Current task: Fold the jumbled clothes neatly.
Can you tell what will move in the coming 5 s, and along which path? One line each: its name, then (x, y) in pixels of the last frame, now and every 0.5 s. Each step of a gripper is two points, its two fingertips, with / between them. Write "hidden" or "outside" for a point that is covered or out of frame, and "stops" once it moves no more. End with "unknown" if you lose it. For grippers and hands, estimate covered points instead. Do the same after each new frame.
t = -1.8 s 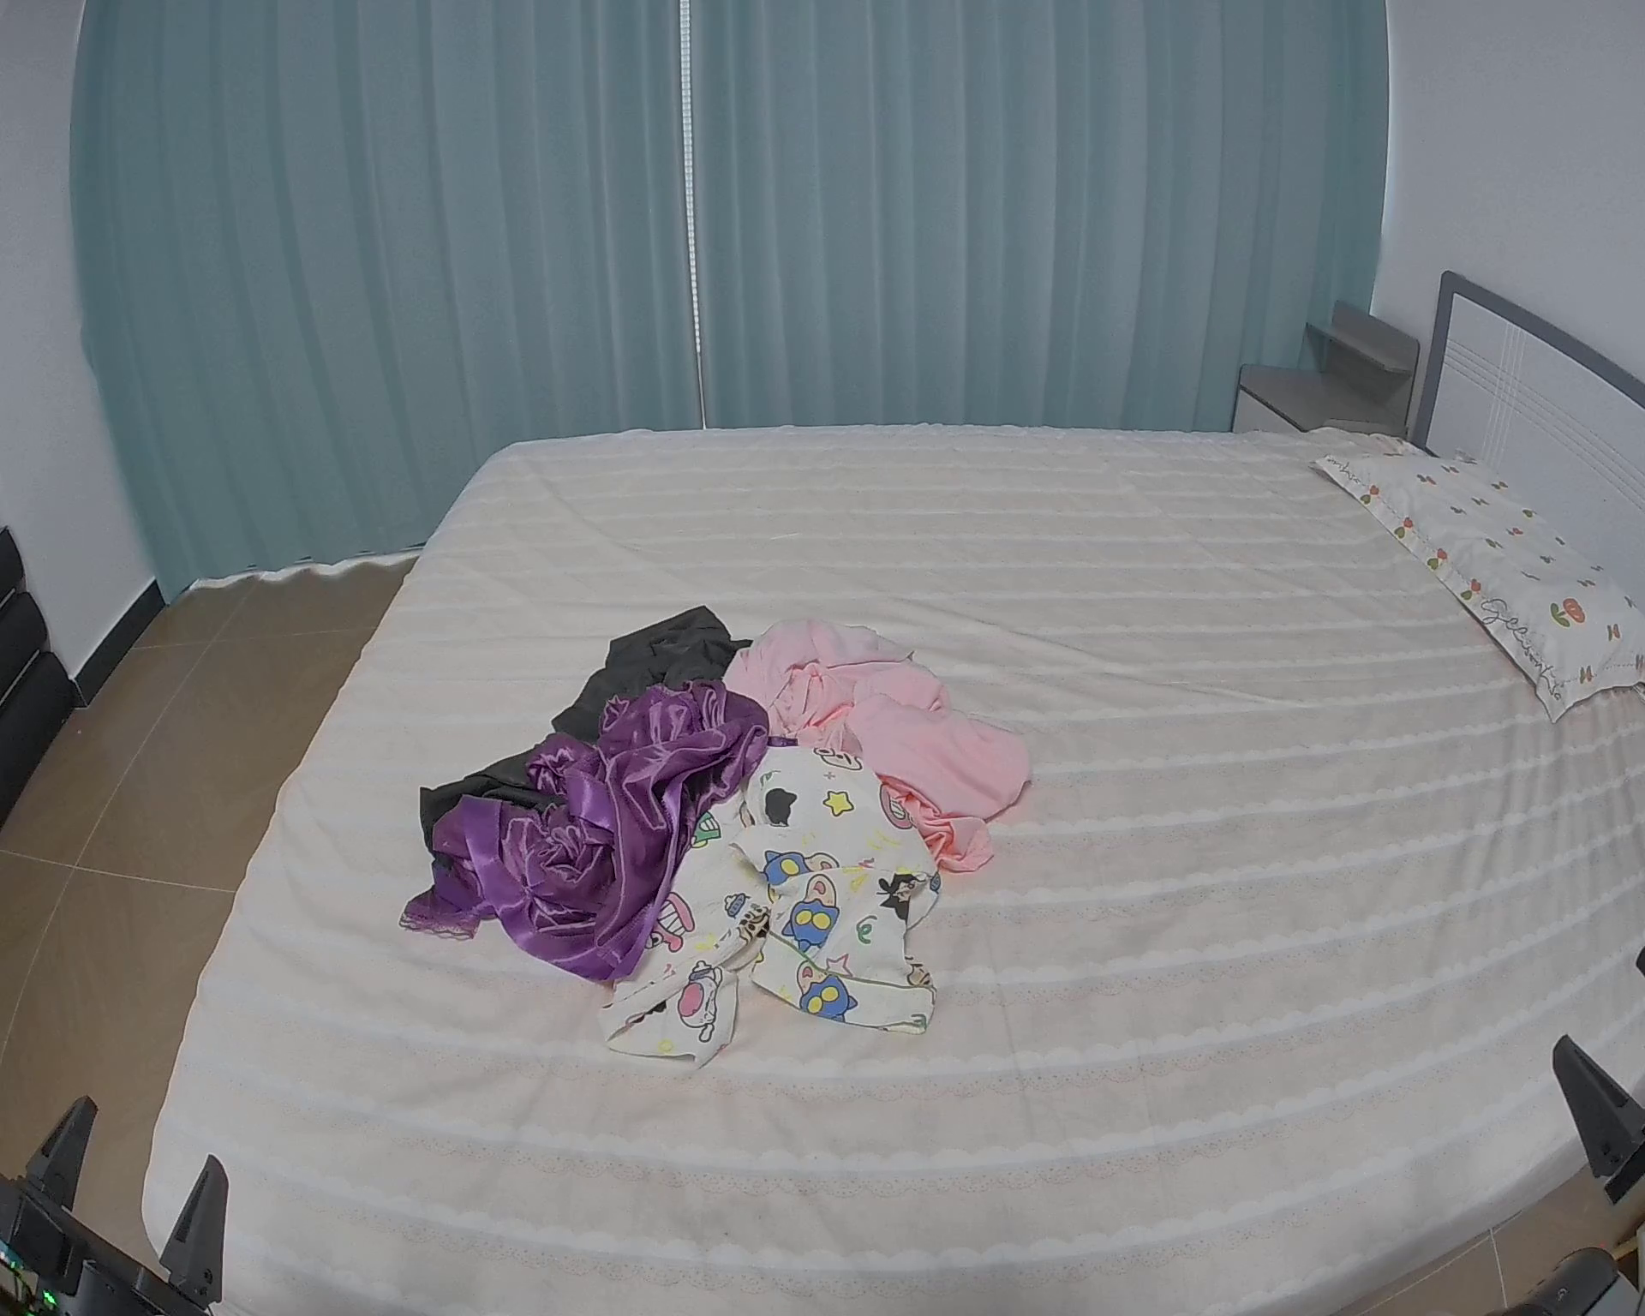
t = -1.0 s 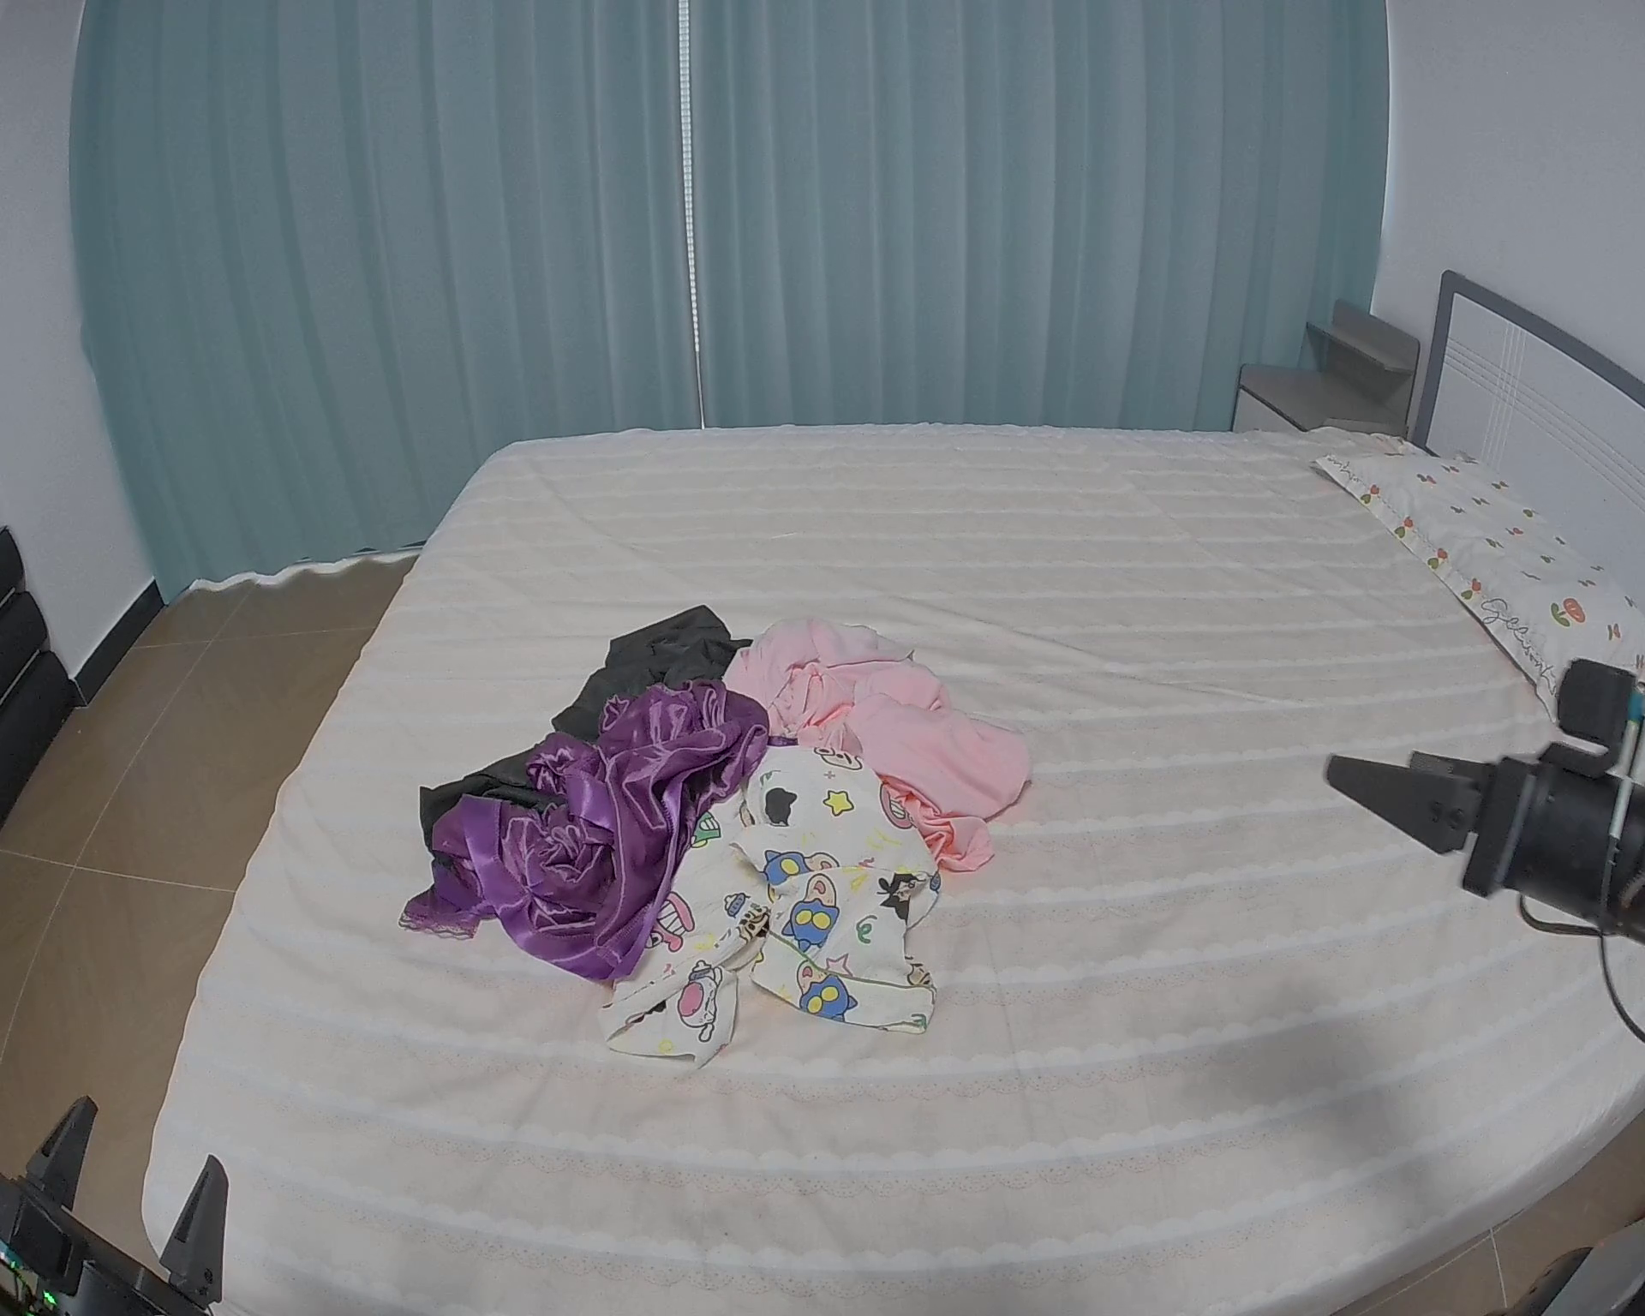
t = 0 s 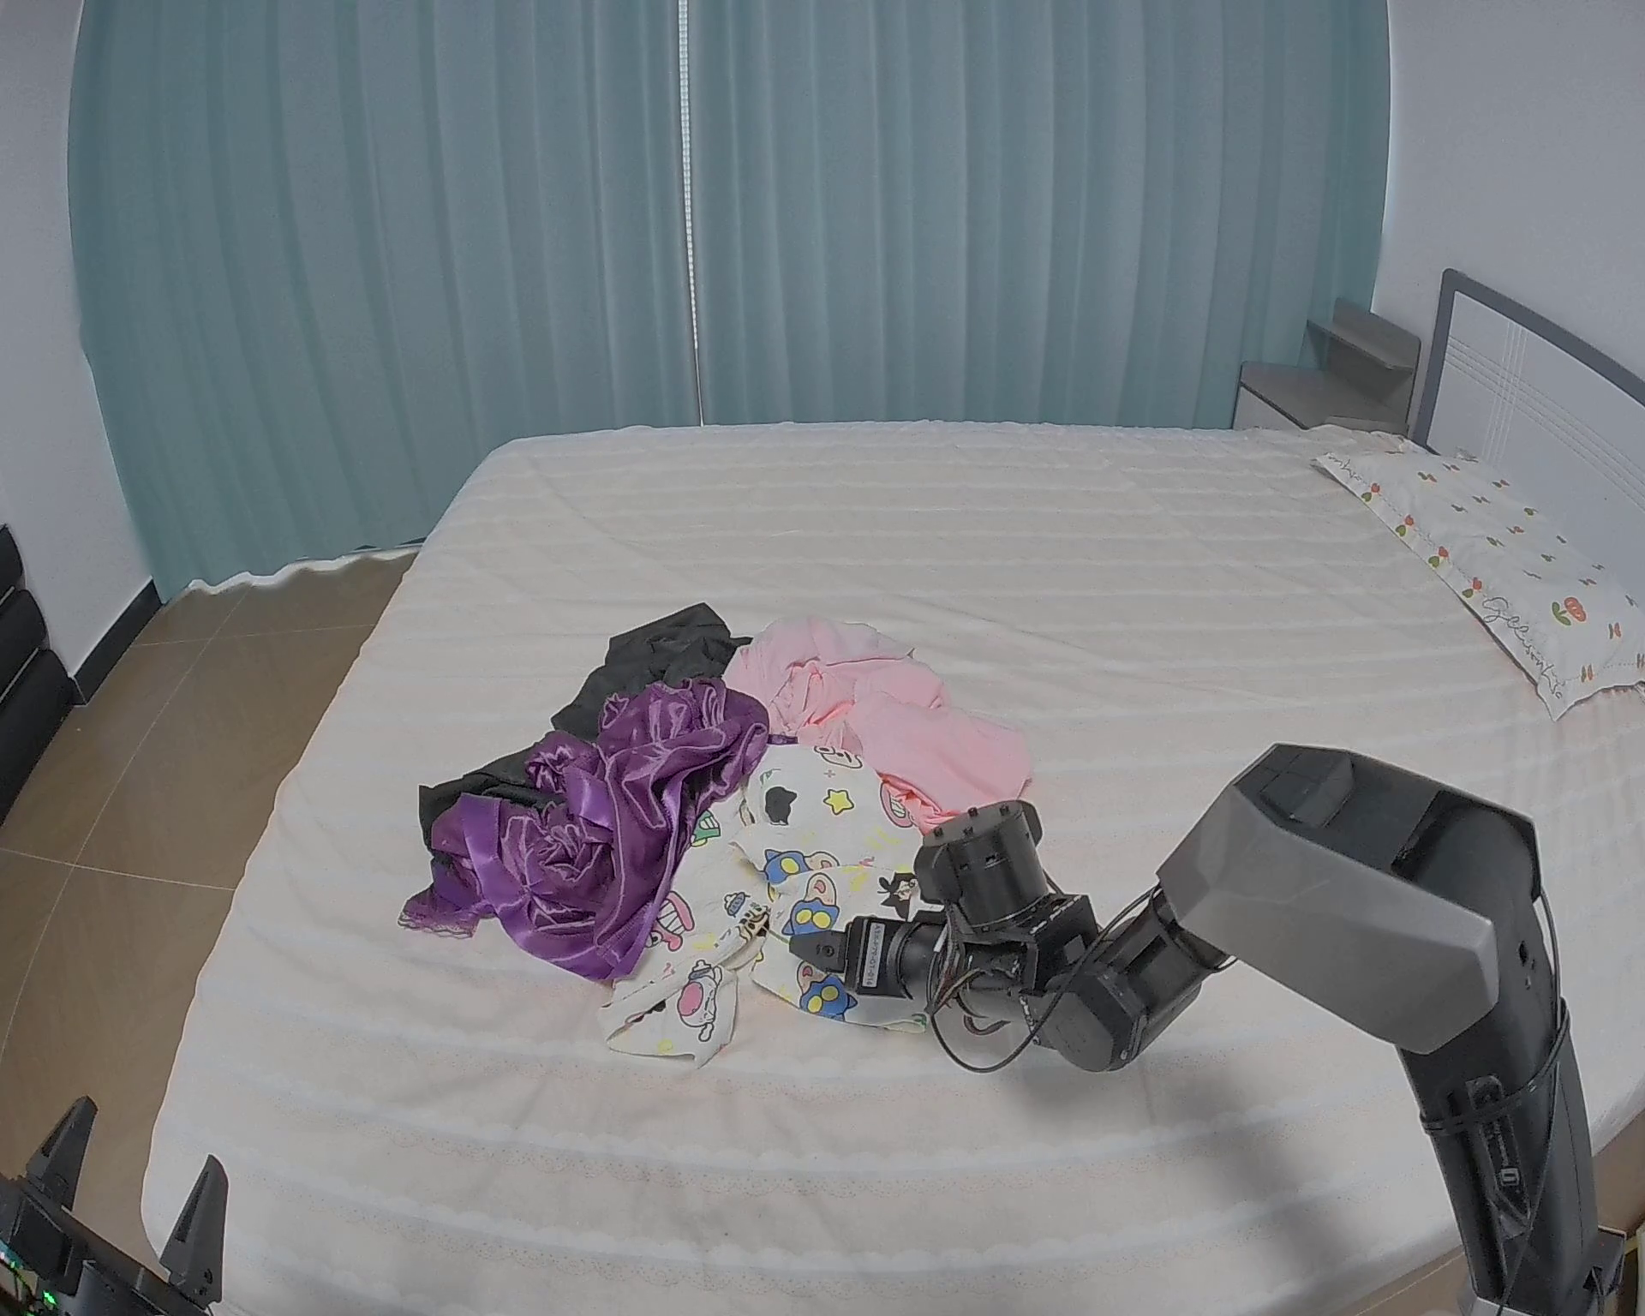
white cartoon-print pajama shirt: (789, 900) (789, 900) (789, 900) (797, 912) (812, 923) (815, 925) (810, 923) (812, 910) (834, 926) (858, 912) (886, 826)
robot's left gripper: (94, 1103)/(213, 1160) (94, 1103)/(213, 1161) (94, 1103)/(213, 1161) (94, 1103)/(213, 1161) (94, 1103)/(213, 1161) (94, 1103)/(213, 1161) (94, 1103)/(213, 1161) (94, 1103)/(213, 1161) (88, 1094)/(208, 1155) (172, 999)/(268, 1130) (457, 1052)/(549, 1175)
robot's right gripper: (805, 941)/(911, 953) (805, 943)/(911, 950) (857, 955)/(862, 955) (895, 1003)/(900, 1003) (923, 1060)/(966, 1054) (867, 1077)/(980, 1054) (893, 1057)/(901, 1055) (920, 1010)/(926, 1009) (959, 969)/(964, 967) (981, 727)/(986, 727) (1009, 575)/(1014, 576)

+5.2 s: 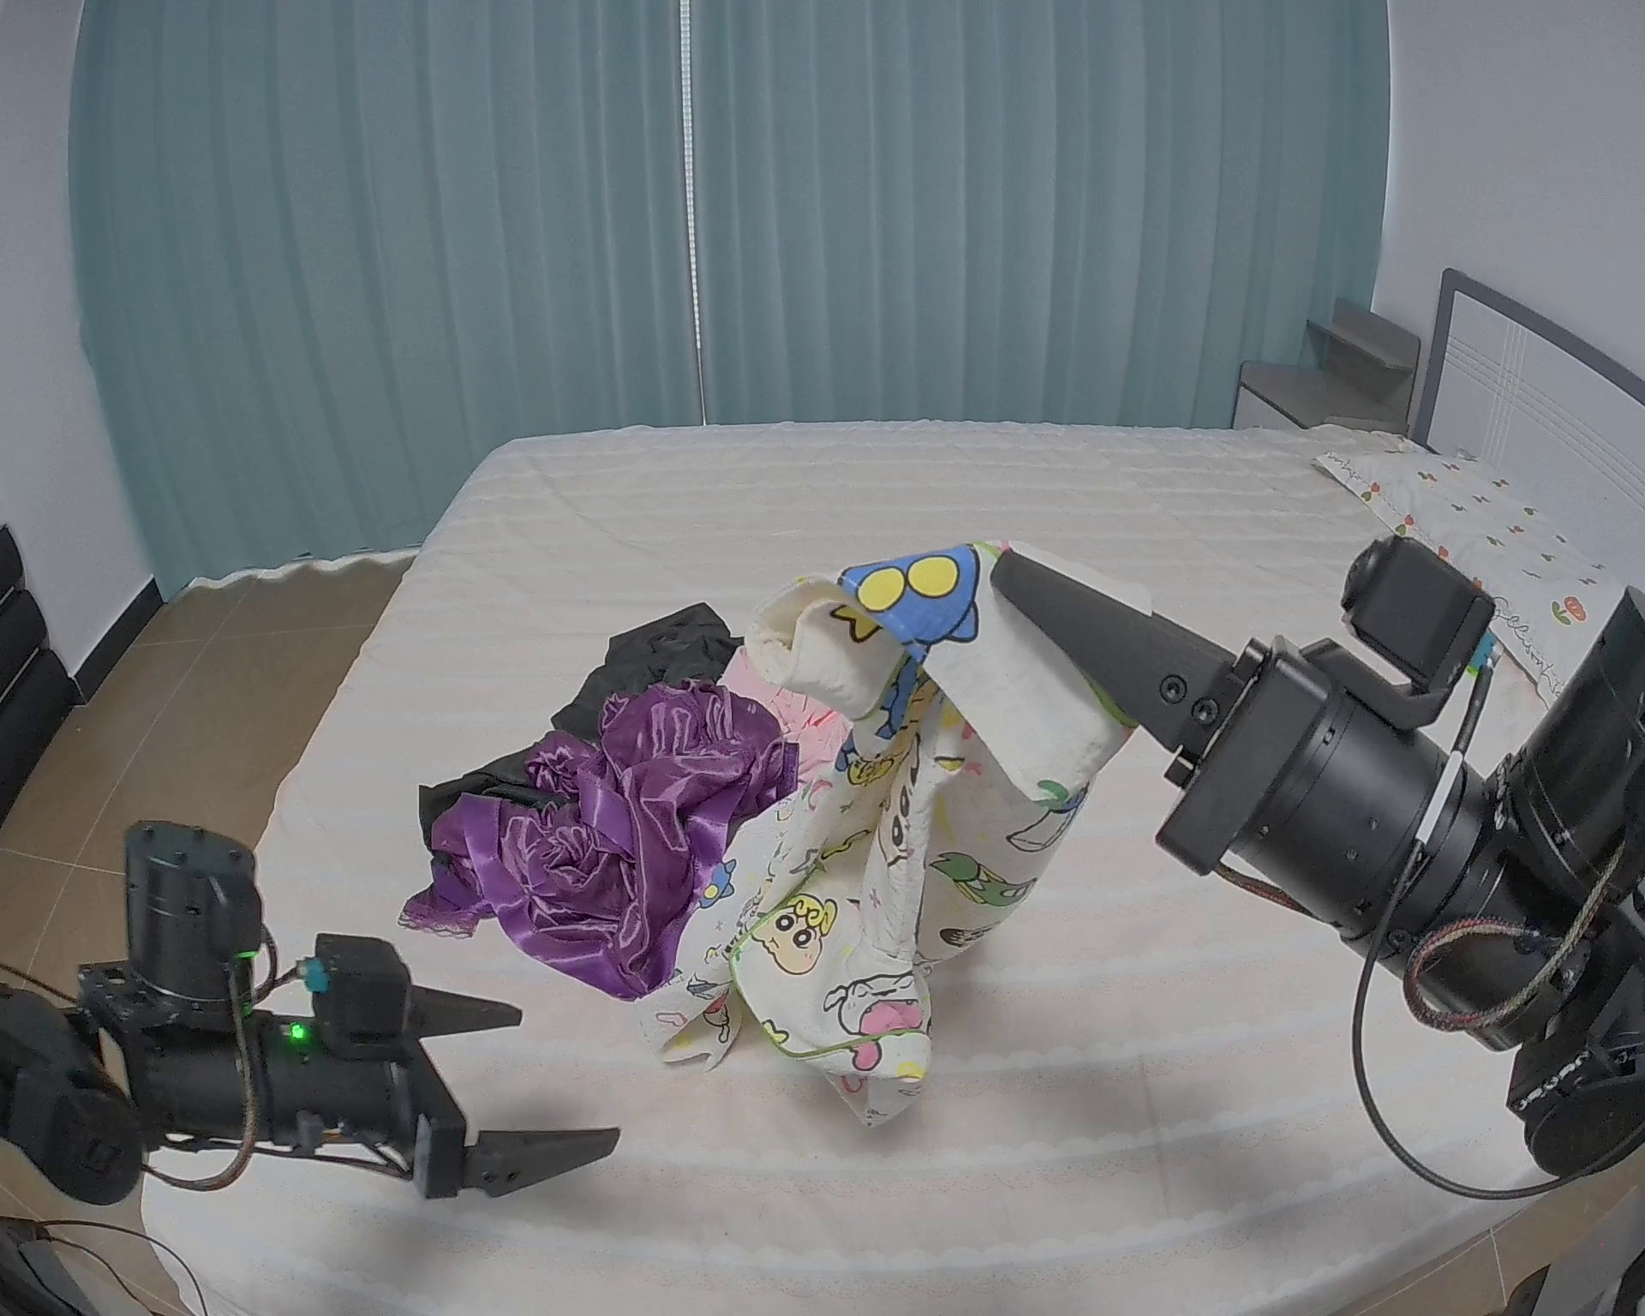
white cartoon-print pajama shirt: (894, 802) (900, 817) (894, 810) (912, 789) (938, 846) (939, 855) (907, 731) (879, 739) (878, 843) (895, 885) (914, 905)
robot's left gripper: (531, 1006)/(625, 1119) (627, 969)/(719, 1062) (663, 935)/(750, 1012) (711, 971)/(726, 982) (637, 1001)/(641, 1003) (509, 810)/(515, 810) (459, 595)/(465, 594) (421, 524)/(427, 521) (451, 663)/(457, 660) (525, 731)/(530, 729) (577, 772)/(583, 770)
robot's right gripper: (1009, 560)/(1014, 561) (997, 588)/(1002, 589) (999, 559)/(1004, 560) (1028, 530)/(1033, 532) (1091, 597)/(1095, 598) (1208, 574)/(1213, 576) (1296, 388)/(1300, 391) (1312, 386)/(1316, 389) (1252, 554)/(1256, 555) (1182, 588)/(1187, 590) (1175, 637)/(1181, 638)

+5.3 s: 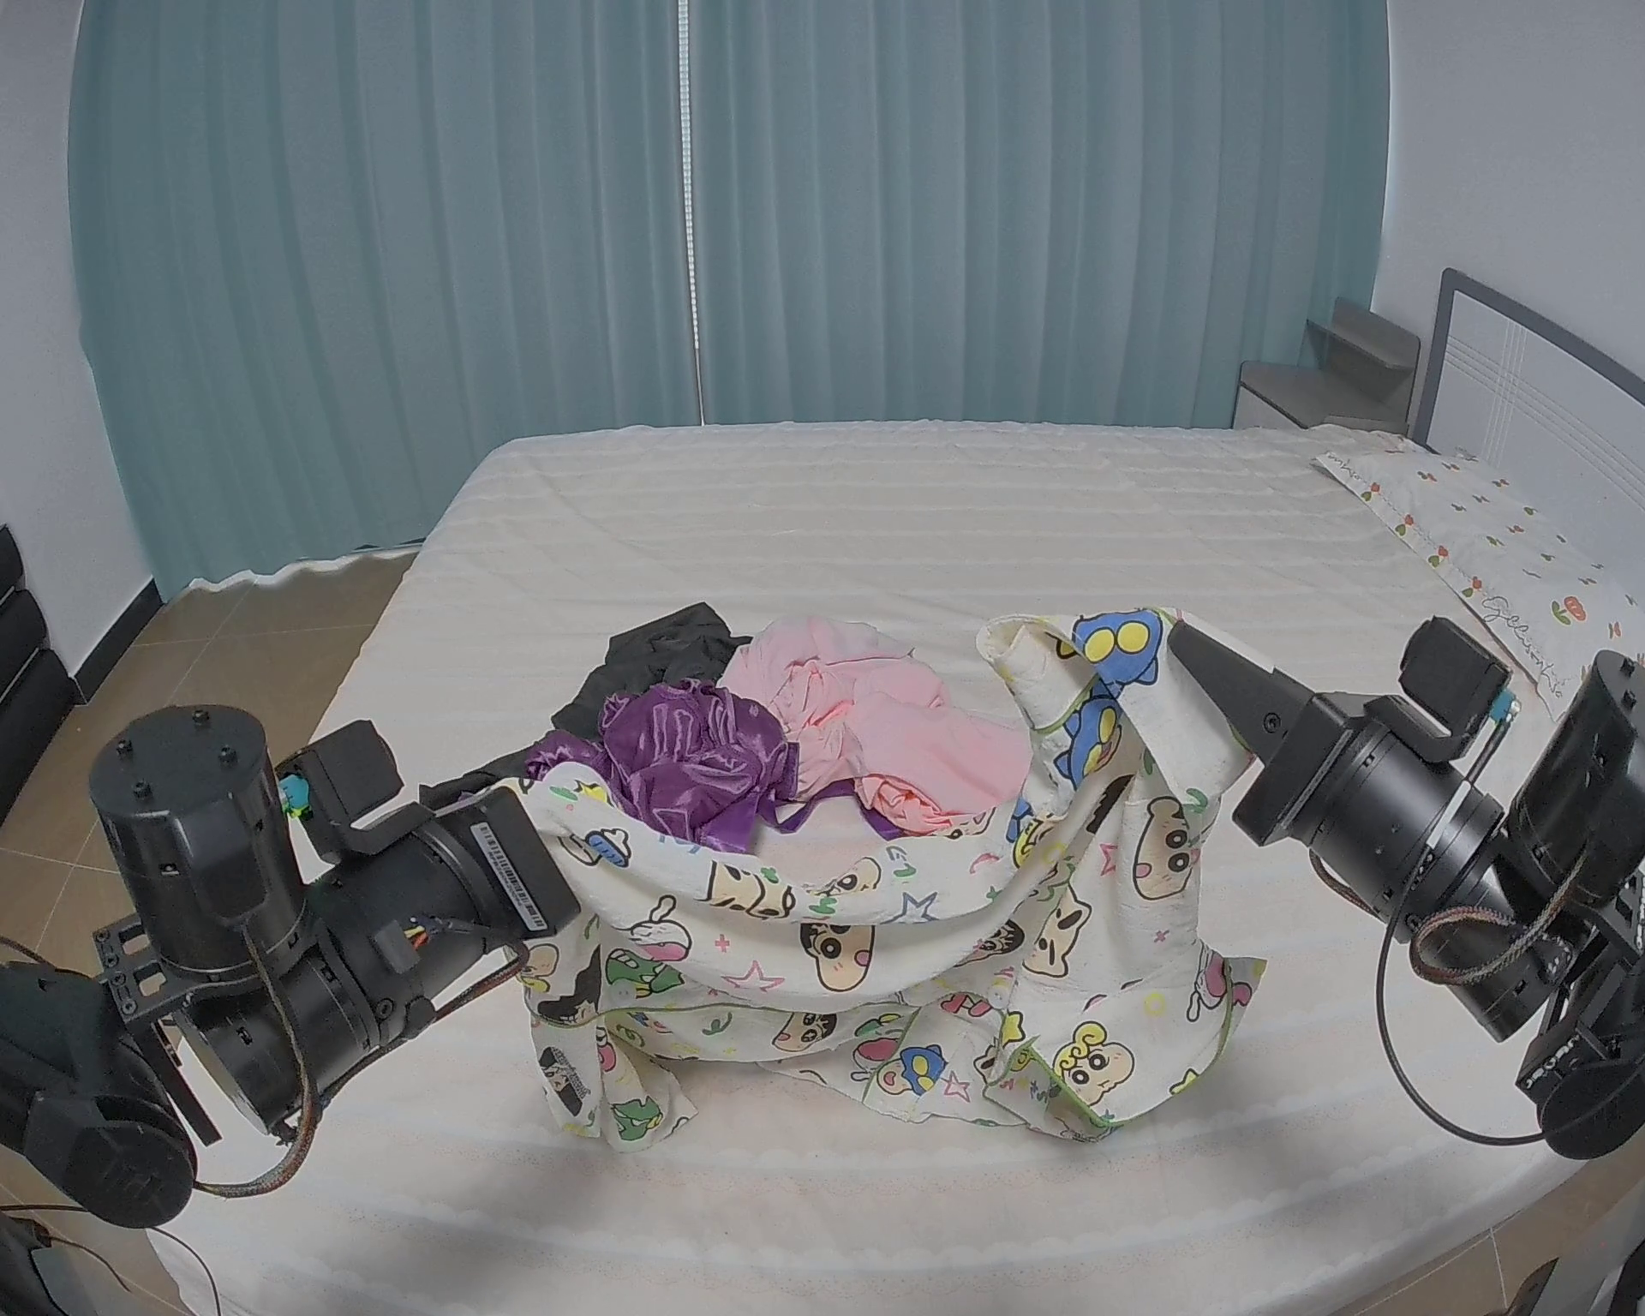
white cartoon-print pajama shirt: (925, 918) (929, 888) (943, 876) (939, 876) (921, 881) (915, 881) (921, 874) (938, 868) (943, 846) (947, 820) (941, 844)
robot's left gripper: (579, 789)/(585, 787) (561, 797)/(568, 794) (555, 797)/(561, 795) (561, 798)/(567, 796) (568, 776)/(575, 774) (572, 768)/(579, 766) (574, 742)/(581, 740) (585, 731)/(591, 728) (564, 728)/(571, 726) (449, 660)/(454, 656) (261, 657)/(266, 655)
robot's right gripper: (1182, 633)/(1187, 634) (1193, 629)/(1198, 630) (1215, 611)/(1220, 612) (1221, 610)/(1225, 612) (1237, 598)/(1241, 600) (1253, 582)/(1257, 584) (1273, 559)/(1278, 561) (1293, 542)/(1297, 544) (1318, 529)/(1322, 532) (1428, 500)/(1429, 502) (1557, 454)/(1554, 456)

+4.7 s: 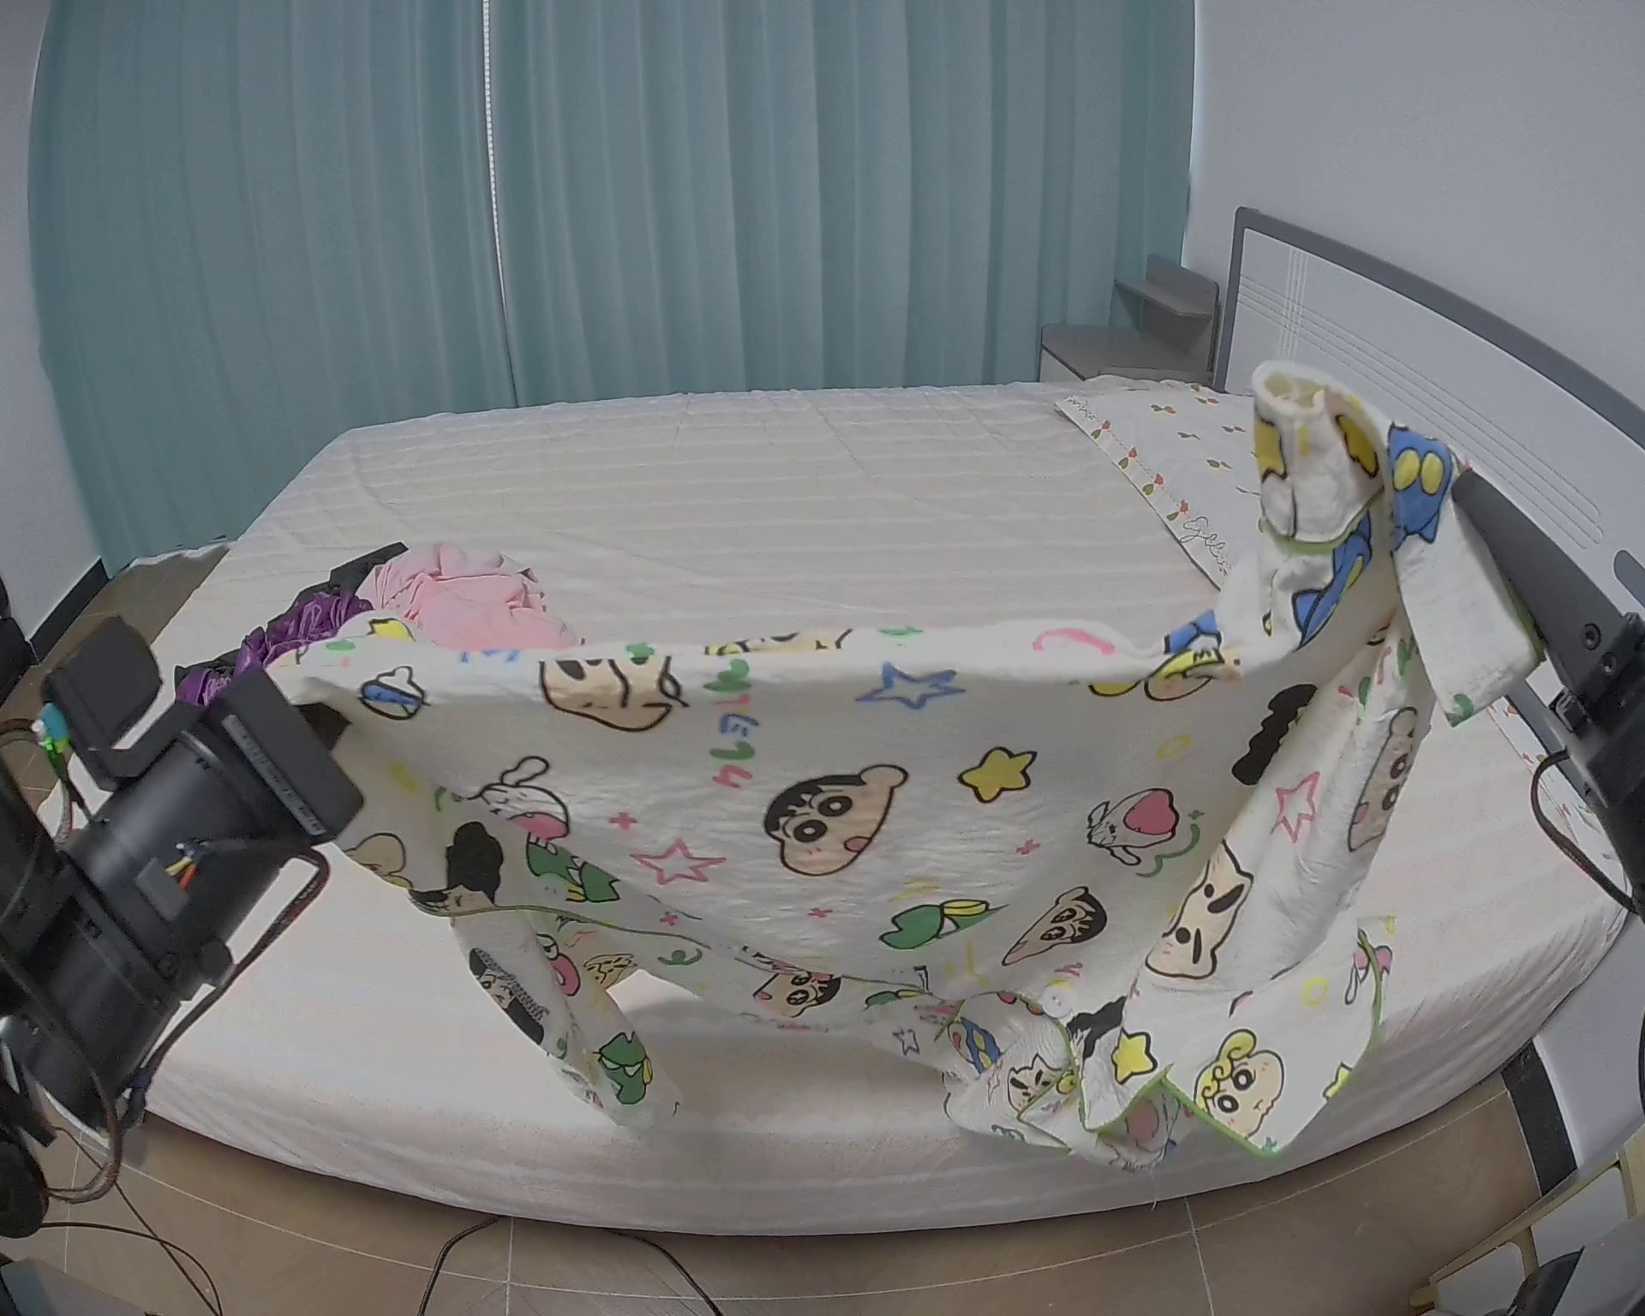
white cartoon-print pajama shirt: (951, 812) (935, 866) (919, 919) (915, 923) (894, 937) (892, 956) (882, 978) (871, 1001) (865, 1028) stops
robot's left gripper: (365, 627)/(370, 624) (228, 697)/(231, 695) (207, 789)/(211, 789) (293, 830)/(298, 830) (378, 815)/(384, 814) (497, 768)/(504, 766) (595, 770)/(600, 768) (603, 793)/(608, 791) (538, 815)/(628, 771) (495, 820)/(582, 775) (449, 824)/(532, 773)
robot's right gripper: (1486, 472)/(1485, 475) (1578, 468)/(1575, 470) (1546, 573)/(1544, 573) (1449, 555)/(1450, 557) (1386, 554)/(1388, 556) (1309, 584)/(1313, 585) (1197, 613)/(1201, 615) (1116, 655)/(1123, 658) (1081, 655)/(1148, 707) (1135, 733)/(1202, 786) (1201, 894)/(1283, 922)

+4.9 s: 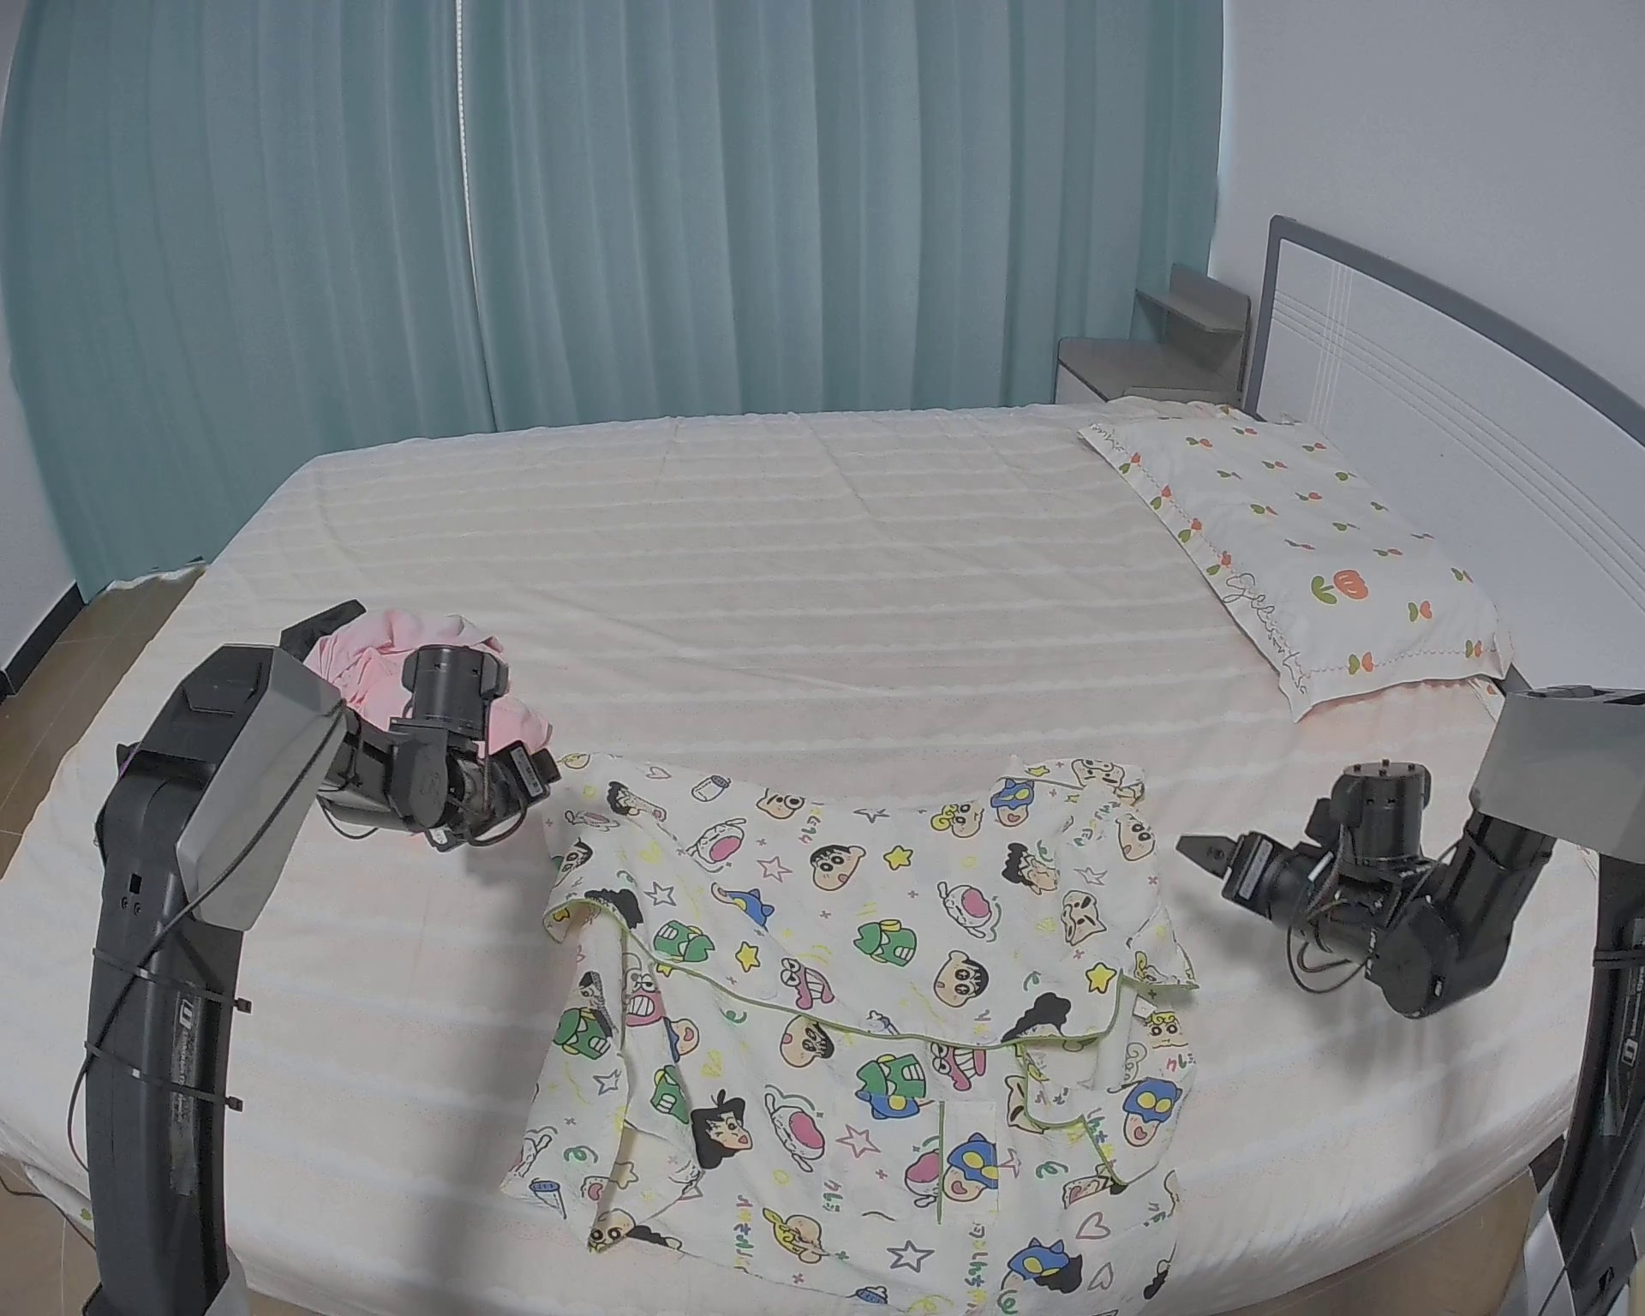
robot's left gripper: (459, 825)/(544, 778) (437, 852)/(512, 782) (449, 930)/(519, 832) (456, 948)/(528, 846) (456, 956)/(526, 855) (461, 984)/(528, 886) (449, 1018)/(510, 918) (446, 1011)/(506, 909) (446, 1006)/(506, 905) (448, 1012)/(508, 911) (442, 1021)/(502, 921)
robot's right gripper: (1189, 859)/(1267, 896) (1218, 991)/(1309, 987) (1189, 1056)/(1275, 987) (1147, 1032)/(1228, 959) (1179, 963)/(1263, 914) (1191, 960)/(1275, 922) (1167, 1051)/(1252, 1002) (1151, 944)/(1241, 909) (1126, 861)/(1219, 840) (1097, 860)/(1193, 841) (1126, 880)/(1220, 880)

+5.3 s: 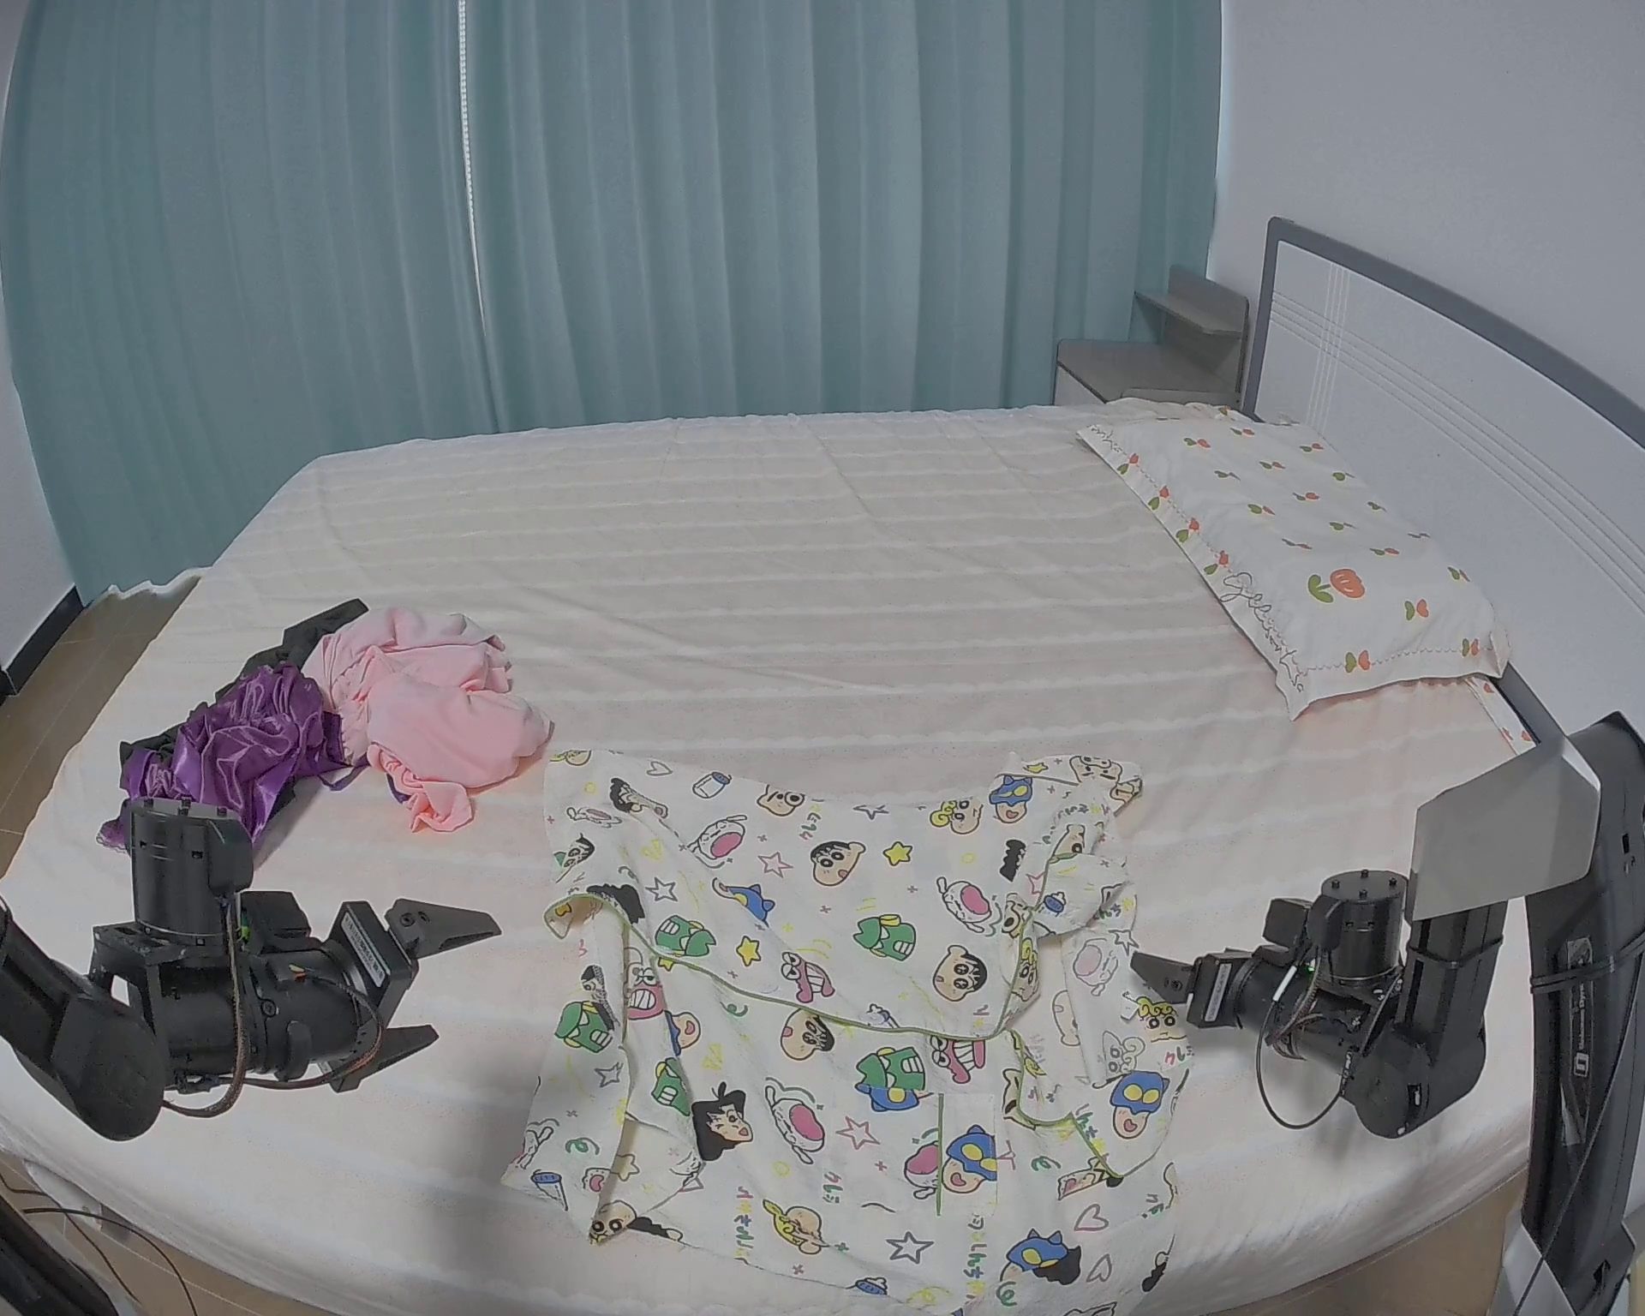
white cartoon-print pajama shirt: (859, 1031) (859, 1031) (859, 1031) (861, 1031) (863, 1031) (864, 1031) (864, 1031) (865, 1031) (883, 1025) (900, 1017) (910, 1010)
robot's left gripper: (432, 1033)/(490, 933) (428, 1040)/(478, 930) (427, 1040)/(476, 930) (426, 1045)/(476, 934) (428, 1056)/(478, 947) (429, 1057)/(479, 948) (435, 1059)/(481, 945) (436, 1060)/(482, 946) (433, 1058)/(479, 944) (435, 1065)/(483, 952) (474, 1074)/(536, 970)
robot's right gripper: (1137, 963)/(1223, 962) (1110, 976)/(1188, 977) (1098, 979)/(1167, 980) (1157, 972)/(1162, 972) (1224, 959)/(1229, 959) (1188, 970)/(1213, 972) (1115, 984)/(1188, 985) (1164, 980)/(1167, 980) (1239, 948)/(1243, 948) (1276, 901)/(1279, 902) (1250, 885)/(1322, 904)

